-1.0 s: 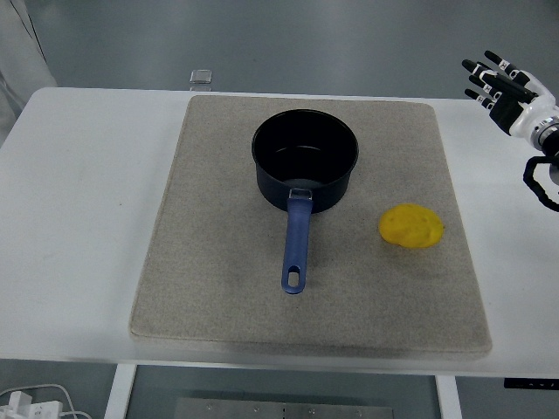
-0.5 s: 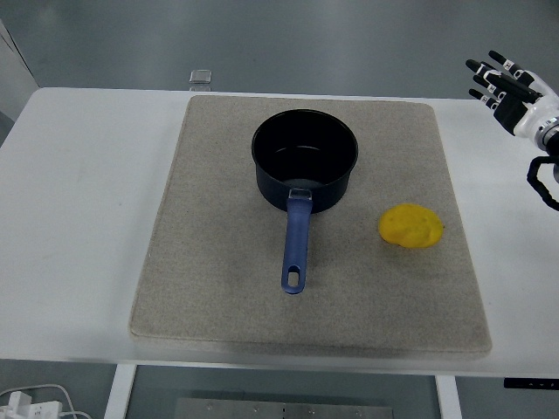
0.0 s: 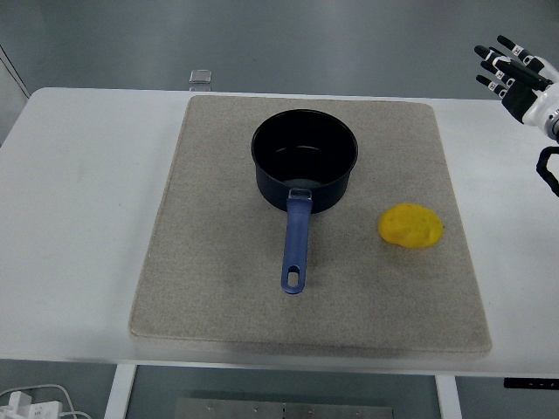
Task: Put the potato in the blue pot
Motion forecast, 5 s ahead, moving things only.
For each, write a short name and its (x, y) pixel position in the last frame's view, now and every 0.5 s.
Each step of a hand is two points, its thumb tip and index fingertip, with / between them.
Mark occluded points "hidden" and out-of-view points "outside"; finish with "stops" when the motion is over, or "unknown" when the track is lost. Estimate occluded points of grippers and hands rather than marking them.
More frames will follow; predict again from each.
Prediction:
yellow potato: (411, 226) (411, 226) (411, 226) (411, 226) (411, 226) (411, 226) (411, 226) (415, 229) (417, 222) (432, 204) (480, 131)
black and white robot hand: (475, 49)/(499, 38) (486, 45)/(510, 18) (462, 110)/(476, 43) (468, 218)/(452, 144) (432, 247)/(414, 178) (414, 250)/(396, 185) (415, 255)/(397, 196) (406, 255)/(389, 210) (408, 246)/(391, 203) (421, 229)/(404, 186) (466, 159)/(449, 111)

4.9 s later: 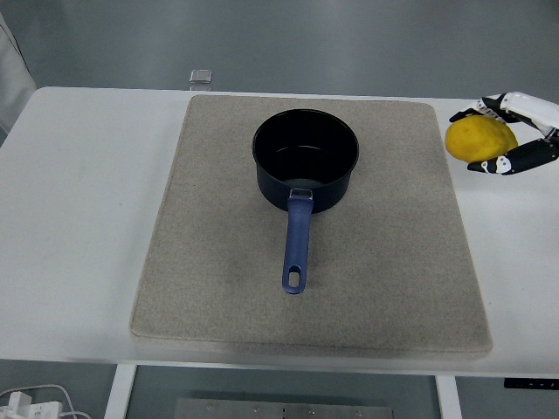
yellow potato: (480, 140) (448, 99) (302, 100) (289, 128) (296, 140) (298, 143) (289, 167) stops
black and white robot hand: (467, 167)/(450, 120) (435, 130)/(417, 80) (296, 129)/(270, 85) (286, 153)/(261, 114) (293, 163)/(272, 120) (293, 166)/(275, 121) (298, 165)/(272, 109) (346, 90)/(345, 31) (431, 54)/(449, 5) (484, 49)/(508, 16) (484, 56)/(508, 29)

